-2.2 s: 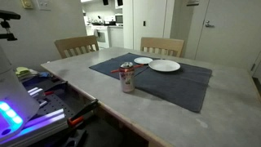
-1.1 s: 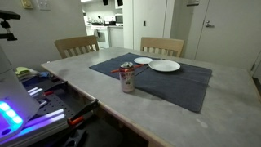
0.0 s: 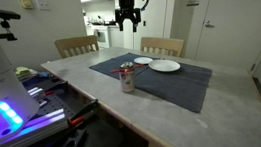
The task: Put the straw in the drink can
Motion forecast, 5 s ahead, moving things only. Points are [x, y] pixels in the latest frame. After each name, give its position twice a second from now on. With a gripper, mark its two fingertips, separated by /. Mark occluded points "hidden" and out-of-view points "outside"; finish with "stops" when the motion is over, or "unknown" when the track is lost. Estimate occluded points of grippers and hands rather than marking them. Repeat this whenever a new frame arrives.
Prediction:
gripper: [135, 31]/[122, 31] [136, 42]/[125, 39] [137, 41]/[127, 38] [131, 51]/[125, 48] [134, 56]/[131, 52] [134, 63]/[131, 59] [137, 65]/[132, 61] [138, 64]/[132, 60] [142, 64]/[135, 61] [142, 67]/[135, 63] [141, 69]/[136, 66]

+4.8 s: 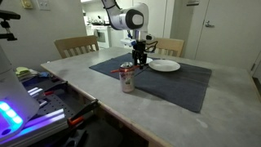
orange straw: [128, 68] [128, 68] [127, 68] [127, 68] [127, 67] [130, 63] [134, 59] [140, 52] [142, 44] [142, 39] [143, 33]
gripper: [141, 69]/[136, 66] [141, 69]/[136, 66] [139, 68]/[136, 66] [137, 67]/[136, 67] [136, 66]/[136, 66] [138, 61]/[138, 61] [143, 56]/[143, 56] [150, 48]/[150, 48] [152, 37]/[153, 37] [153, 33]/[153, 33] [153, 31]/[152, 31]

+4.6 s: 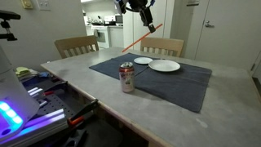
orange straw: [142, 38] [144, 31] [145, 24] [146, 21] [144, 27] [145, 33] [147, 38] [149, 43] [149, 46] [148, 47] [147, 48]
gripper: [154, 31]/[153, 32] [154, 30]/[153, 30] [164, 12]/[163, 13] [160, 8]/[159, 9] [158, 17]/[158, 18] [159, 23]/[159, 24] [164, 29]/[164, 30] [164, 34]/[164, 34] [163, 37]/[162, 38] [161, 38]/[161, 39] [160, 38]/[160, 38]

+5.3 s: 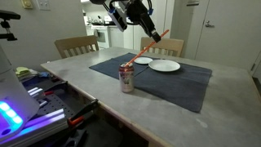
orange straw: [146, 49] [141, 51] [143, 53] [143, 51] [136, 52] [131, 48] [127, 42] [125, 39] [124, 40] [122, 48] [117, 62]
pink drink can: [126, 78] [125, 78] [126, 77] [127, 76] [122, 74] [119, 75] [117, 76] stops
gripper: [159, 40]/[159, 41] [152, 43]/[153, 44] [154, 44]/[155, 45] [156, 40]/[157, 41] [146, 44]/[147, 45] [143, 41]/[144, 42] [135, 30]/[137, 31] [131, 26]/[133, 27] [129, 28]/[131, 29] [125, 27]/[134, 30] [121, 23]/[139, 29]

